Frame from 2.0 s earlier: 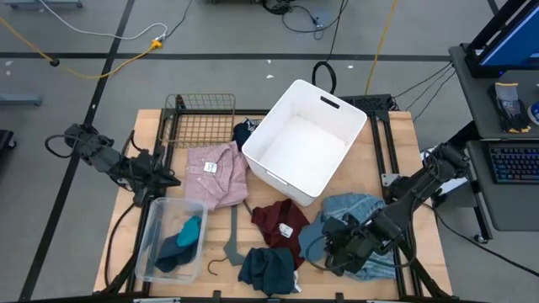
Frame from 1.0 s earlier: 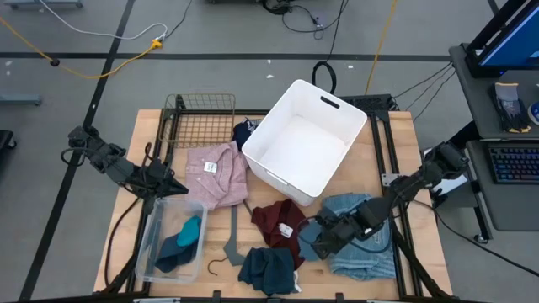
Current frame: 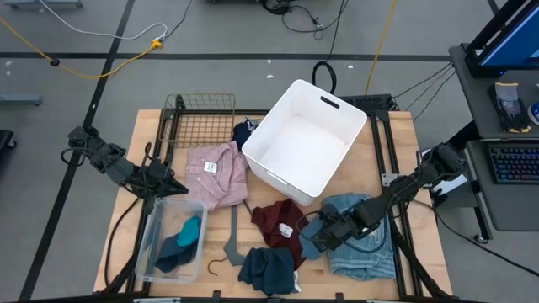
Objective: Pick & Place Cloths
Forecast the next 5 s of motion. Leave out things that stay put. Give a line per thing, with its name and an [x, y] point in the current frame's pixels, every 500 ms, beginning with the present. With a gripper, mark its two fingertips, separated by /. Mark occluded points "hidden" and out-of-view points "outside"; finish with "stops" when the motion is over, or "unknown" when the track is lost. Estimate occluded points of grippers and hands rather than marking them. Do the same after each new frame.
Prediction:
light blue sock: [314, 237] [314, 237] [309, 241] [294, 226] [278, 211] [266, 198] [267, 195] [268, 198] [262, 199] [256, 200] [240, 204]
robot's left gripper: [190, 192]/[189, 193] [190, 192]/[189, 193] [190, 192]/[189, 193] [191, 191]/[190, 192] [206, 197]/[201, 205] [232, 194]/[226, 209] [251, 194]/[247, 210] [264, 198]/[261, 214] [266, 200]/[264, 208] [262, 210]/[262, 211] [242, 209]/[242, 209]
robot's right gripper: [320, 239]/[326, 235] [321, 239]/[324, 238] [313, 245]/[313, 245] [292, 231]/[292, 231] [276, 211]/[276, 211] [273, 199]/[273, 199] [272, 198]/[272, 198] [272, 200]/[272, 200] [263, 208]/[263, 208] [265, 216]/[264, 213] [278, 242]/[275, 237]

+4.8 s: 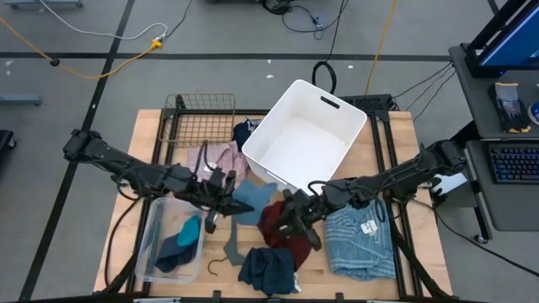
light blue sock: [253, 201] [221, 207] [186, 229] [171, 235] [172, 239] stops
robot's left gripper: [253, 209]/[253, 209] [225, 212]/[225, 212] [195, 230]/[195, 230] [174, 239]/[174, 239] [177, 243]/[177, 243] [182, 238]/[184, 239] [166, 243]/[175, 252] [181, 224]/[186, 230] [194, 199]/[195, 210] [194, 186]/[195, 199] [194, 197]/[193, 212]
robot's right gripper: [272, 235]/[269, 230] [287, 233]/[286, 231] [301, 214]/[301, 214] [301, 210]/[301, 210] [301, 211]/[301, 211] [301, 211]/[301, 211] [301, 214]/[300, 208] [303, 221]/[301, 214] [303, 231]/[302, 228] [292, 254]/[291, 252] [278, 263]/[274, 253]

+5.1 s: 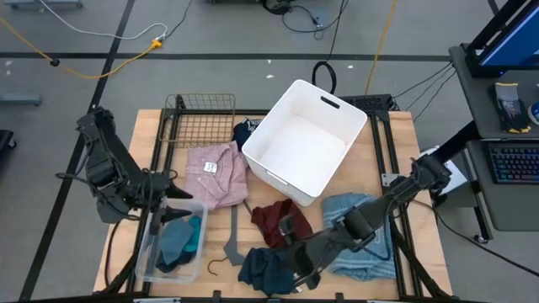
dark teal garment: [269, 270] [269, 270] [269, 270] [269, 270] [269, 270] [269, 270] [268, 270] [268, 270] [268, 270] [264, 270] [251, 266]
robot's right gripper: [274, 266]/[270, 255] [271, 271]/[265, 259] [271, 271]/[264, 262] [273, 270]/[265, 261] [271, 266]/[263, 258] [269, 267]/[260, 259] [275, 272]/[267, 265] [273, 270]/[265, 263] [273, 268]/[268, 264] [267, 264]/[267, 264] [252, 264]/[252, 264]

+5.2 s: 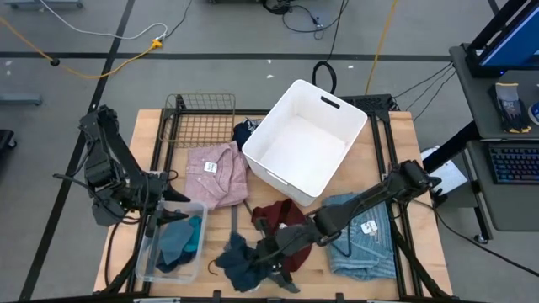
dark teal garment: [245, 263] [236, 242] [236, 210] [235, 196] [236, 198] [237, 201] [239, 203] [238, 201] stops
robot's left gripper: [191, 201]/[189, 217] [191, 205]/[187, 222] [196, 198]/[191, 217] [210, 207]/[206, 225] [213, 201]/[208, 219] [216, 194]/[211, 214] [224, 198]/[212, 228] [231, 209]/[214, 238] [237, 196]/[222, 224] [244, 186]/[232, 209] [241, 197]/[240, 199]
robot's right gripper: [247, 263]/[246, 263] [240, 238]/[240, 238] [245, 204]/[245, 204] [242, 189]/[242, 189] [241, 191]/[241, 191] [240, 194]/[240, 194] [238, 192]/[238, 192] [237, 186]/[237, 186] [237, 186]/[237, 186] [232, 192]/[232, 192] [231, 194]/[231, 194]

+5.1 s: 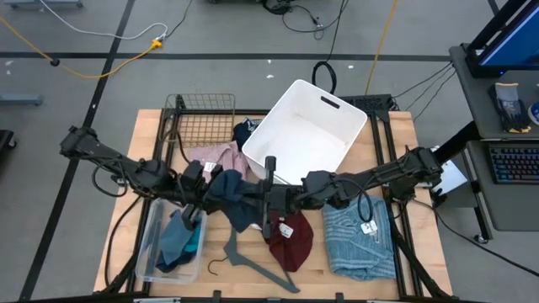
dark teal garment: [235, 199] [213, 176] [194, 153] [184, 130] [174, 108] [185, 98] [207, 97] [214, 101] [213, 110] [212, 118] [211, 122]
robot's left gripper: [239, 200]/[238, 202] [214, 191]/[213, 191] [186, 141]/[186, 141] [179, 111]/[179, 111] [168, 94]/[169, 94] [198, 92]/[199, 92] [216, 89]/[217, 90] [217, 89]/[218, 89] [215, 100]/[216, 100] [210, 111]/[211, 111] [213, 120]/[213, 120]
robot's right gripper: [231, 196]/[231, 195] [250, 221]/[250, 210] [280, 221]/[281, 210] [312, 222]/[312, 222] [317, 220]/[317, 220] [318, 211]/[318, 211] [318, 205]/[318, 205] stops

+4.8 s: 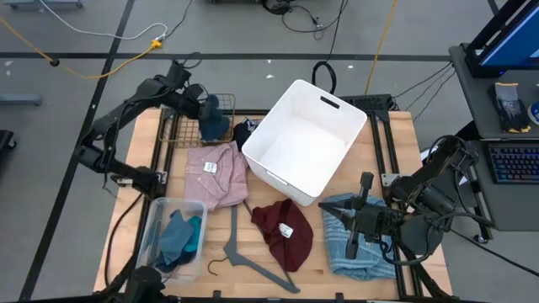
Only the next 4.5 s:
dark teal garment: [213, 121] [209, 122] [205, 124] [205, 126] [204, 126] stops
robot's left gripper: [212, 120]/[213, 120] [202, 122]/[202, 122] [190, 120]/[197, 121] [190, 120]/[197, 121] [192, 114]/[192, 114] [190, 123]/[191, 123] [190, 132]/[192, 133] [185, 121]/[197, 125] [209, 97]/[219, 105] [229, 105]/[231, 119]

